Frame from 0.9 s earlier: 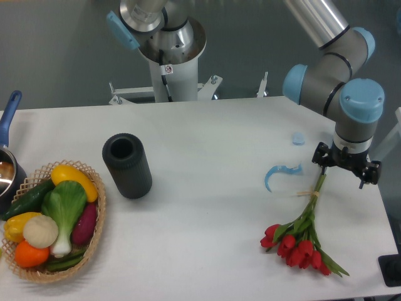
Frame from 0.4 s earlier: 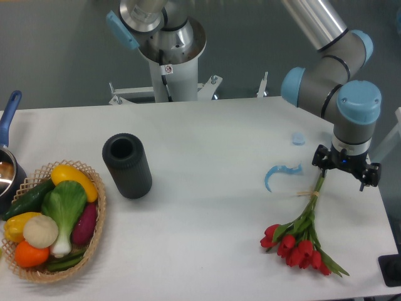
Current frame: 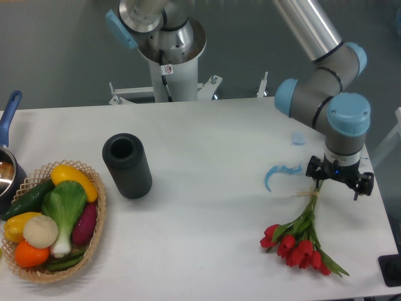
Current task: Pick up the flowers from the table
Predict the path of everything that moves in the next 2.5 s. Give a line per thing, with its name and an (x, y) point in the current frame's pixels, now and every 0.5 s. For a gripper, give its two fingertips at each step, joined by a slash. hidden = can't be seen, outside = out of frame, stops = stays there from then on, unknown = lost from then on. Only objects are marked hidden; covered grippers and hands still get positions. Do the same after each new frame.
red tulip bouquet: (303, 236) (303, 236) (303, 236) (302, 235) (315, 234) (333, 232)
gripper: (355, 195)/(320, 184) (328, 201)/(296, 188) (320, 208)/(289, 194) (315, 211)/(301, 205) (313, 212)/(313, 212) (334, 204)/(334, 204)

